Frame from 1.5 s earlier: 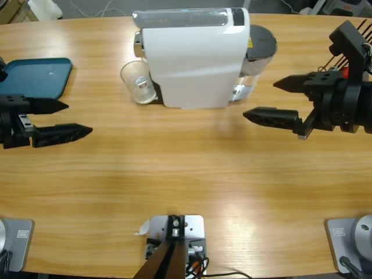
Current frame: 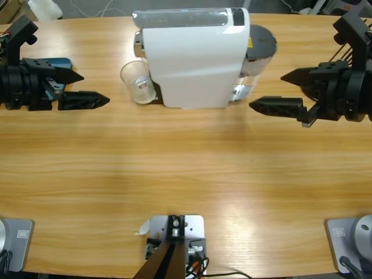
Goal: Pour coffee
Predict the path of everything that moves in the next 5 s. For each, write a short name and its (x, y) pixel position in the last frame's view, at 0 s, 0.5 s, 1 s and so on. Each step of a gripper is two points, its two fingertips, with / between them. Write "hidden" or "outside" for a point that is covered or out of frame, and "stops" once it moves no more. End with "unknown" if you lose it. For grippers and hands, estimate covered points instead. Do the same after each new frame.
robot's left gripper: (70, 75)/(92, 99) (64, 78)/(86, 103) (64, 85)/(86, 109) (62, 85)/(84, 111) (60, 84)/(82, 109) (57, 84)/(78, 109) (54, 83)/(76, 109) (69, 90)/(90, 119) (94, 79)/(114, 107) (106, 67)/(127, 92) (113, 66)/(132, 88)
robot's right gripper: (265, 102)/(296, 76) (274, 94)/(308, 71) (289, 91)/(325, 61) (262, 128)/(282, 86) (270, 110)/(298, 81) (287, 94)/(317, 71) (284, 66)/(318, 41) (283, 76)/(316, 49) (276, 80)/(309, 56) (270, 85)/(302, 62) (268, 85)/(299, 62)

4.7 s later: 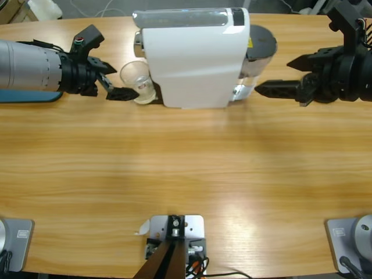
clear glass cup: (138, 83) (138, 83) (138, 83) (139, 82) (139, 80) (125, 80) (95, 62) (72, 61) (51, 66) (35, 70) (37, 69)
robot's left gripper: (108, 68)/(129, 93) (114, 67)/(133, 89) (119, 70)/(135, 88) (132, 74)/(132, 74) (131, 73)/(131, 73) (120, 75)/(120, 75) (89, 51)/(89, 51) (27, 54)/(27, 54) (15, 60)/(15, 60) (26, 65)/(26, 65) (6, 64)/(39, 62)
robot's right gripper: (268, 86)/(300, 63) (267, 86)/(299, 63) (267, 86)/(299, 63) (267, 86)/(298, 63) (265, 87)/(296, 64) (265, 86)/(296, 64) (263, 84)/(295, 62) (260, 86)/(292, 64) (259, 88)/(290, 66) (260, 92)/(290, 71) (260, 93)/(291, 72)

